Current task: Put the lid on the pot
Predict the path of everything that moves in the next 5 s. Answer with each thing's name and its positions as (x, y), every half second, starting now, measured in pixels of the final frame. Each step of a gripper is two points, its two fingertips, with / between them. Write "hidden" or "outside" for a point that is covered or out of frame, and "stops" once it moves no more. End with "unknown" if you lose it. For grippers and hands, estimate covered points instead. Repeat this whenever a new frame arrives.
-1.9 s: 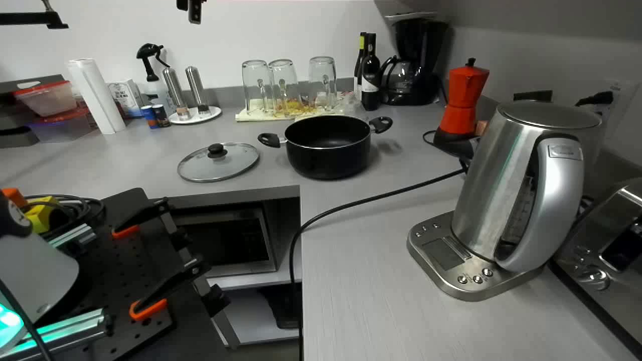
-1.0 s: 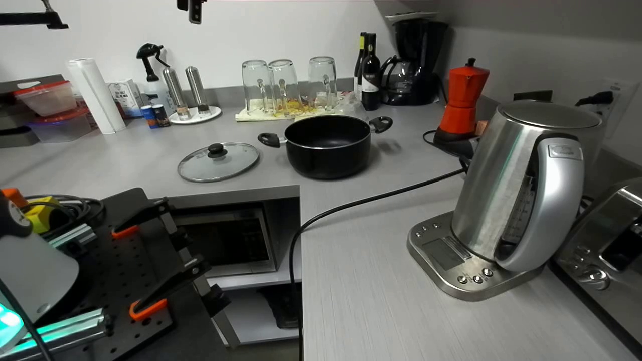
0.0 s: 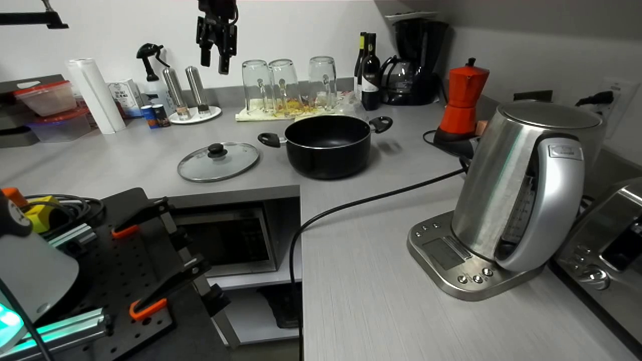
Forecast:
glass lid with black knob: (219, 162) (219, 162) (219, 162) (219, 162) (219, 162) (219, 162) (219, 162) (220, 162) (220, 161) (218, 149) (216, 127)
gripper: (225, 76)/(208, 68) (238, 99)/(219, 93) (236, 118)/(215, 114) (234, 135)/(212, 131) (233, 145)/(211, 142) (232, 149)/(209, 146) (231, 151)/(208, 148) (226, 152)/(212, 151) (226, 151)/(213, 150) (223, 140)/(211, 139) (221, 116)/(208, 116)

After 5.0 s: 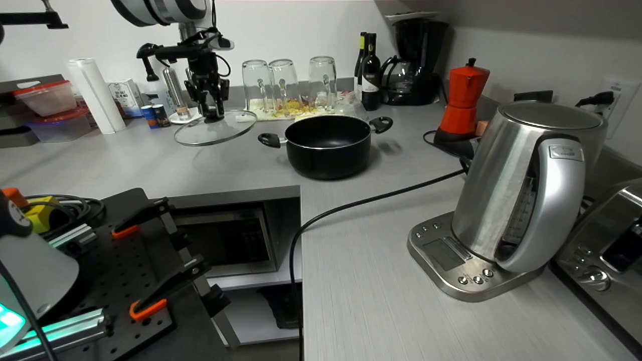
glass lid with black knob: (216, 127) (232, 103) (262, 90) (291, 80) (308, 80) (317, 92) (325, 103) (330, 114) (331, 122) stops
gripper: (221, 116)/(208, 116) (235, 92)/(222, 93) (266, 78)/(254, 78) (294, 66)/(282, 66) (313, 68)/(301, 68) (320, 82)/(309, 80) (328, 93)/(318, 91) (335, 104)/(324, 100) (336, 112)/(325, 108) (336, 116)/(325, 112) (335, 118)/(325, 114)

